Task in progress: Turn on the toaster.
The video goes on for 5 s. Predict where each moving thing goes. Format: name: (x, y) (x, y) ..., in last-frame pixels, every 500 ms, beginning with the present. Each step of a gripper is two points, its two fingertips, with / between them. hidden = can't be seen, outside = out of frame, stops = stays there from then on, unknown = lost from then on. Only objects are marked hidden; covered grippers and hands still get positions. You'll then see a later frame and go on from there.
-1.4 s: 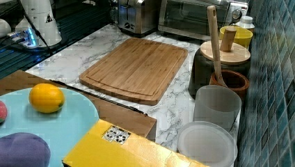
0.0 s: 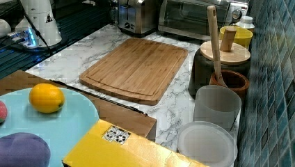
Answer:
black toaster lever: (125, 6) (125, 6) (125, 6) (125, 6) (125, 6) (125, 6) (125, 6) (125, 7) (125, 9) (125, 10) (125, 13)
robot gripper: outside outside outside outside outside outside outside (123, 3)/(126, 4) (123, 6)/(126, 7) (123, 8)/(127, 9) (124, 12)/(127, 13)

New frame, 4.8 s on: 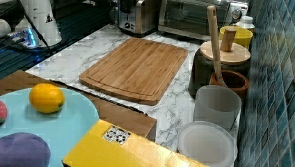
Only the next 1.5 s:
black toaster lever: (125, 12) (126, 15) (126, 18) (126, 18)
robot gripper: (124, 10)/(127, 11) (124, 14)/(127, 15) (124, 16)/(128, 17) (124, 17)/(128, 18)

